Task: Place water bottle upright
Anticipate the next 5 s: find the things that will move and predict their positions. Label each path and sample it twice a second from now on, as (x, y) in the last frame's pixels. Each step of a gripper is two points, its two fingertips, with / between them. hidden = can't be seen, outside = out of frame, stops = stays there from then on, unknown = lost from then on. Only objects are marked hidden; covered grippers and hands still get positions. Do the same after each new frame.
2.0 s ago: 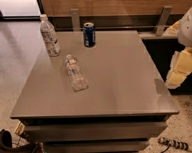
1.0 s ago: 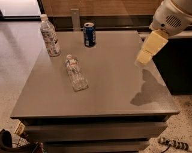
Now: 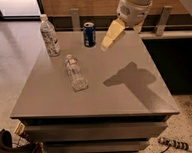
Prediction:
clear water bottle with red-striped label: (76, 74) (76, 74) (76, 74) (76, 74) (76, 74) (76, 74) (76, 74) (77, 74) (78, 73) (80, 72) (80, 71)
robot gripper with yellow fingers: (103, 50)/(139, 32) (96, 46)/(136, 31) (89, 49)/(131, 34) (79, 53)/(123, 38) (70, 56)/(114, 43) (63, 60)/(107, 48) (60, 66)/(103, 54) (60, 72)/(97, 61) (65, 73)/(93, 65) (70, 74)/(88, 68) (72, 74)/(86, 68)

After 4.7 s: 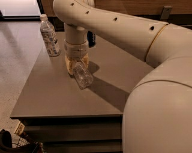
clear water bottle with red-striped label: (80, 72) (80, 71) (80, 70) (81, 62) (82, 54) (83, 48) (83, 44) (81, 42) (78, 44) (74, 48) (71, 51)
robot gripper with yellow fingers: (72, 74)/(86, 69) (72, 74)/(86, 68) (72, 73)/(86, 67) (72, 65)/(84, 58) (72, 56)/(81, 48) (72, 50)/(80, 40) (72, 46)/(81, 36) (71, 45)/(80, 34) (68, 48)/(77, 36) (65, 51)/(74, 40) (61, 54)/(70, 43)

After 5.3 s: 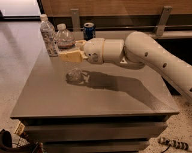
clear water bottle with red-striped label: (69, 52) (69, 55) (73, 57) (72, 57) (72, 57) (72, 52) (71, 42) (70, 41) (69, 45) (67, 51) (64, 59)
robot gripper with yellow fingers: (59, 56)/(68, 44) (60, 58)/(69, 47) (63, 59)/(72, 50) (63, 60)/(72, 50) (63, 60)/(72, 50) (62, 55)/(71, 45) (61, 47)/(71, 36) (61, 46)/(71, 35) (60, 50)/(69, 38) (57, 55)/(67, 45) (55, 63)/(64, 52)

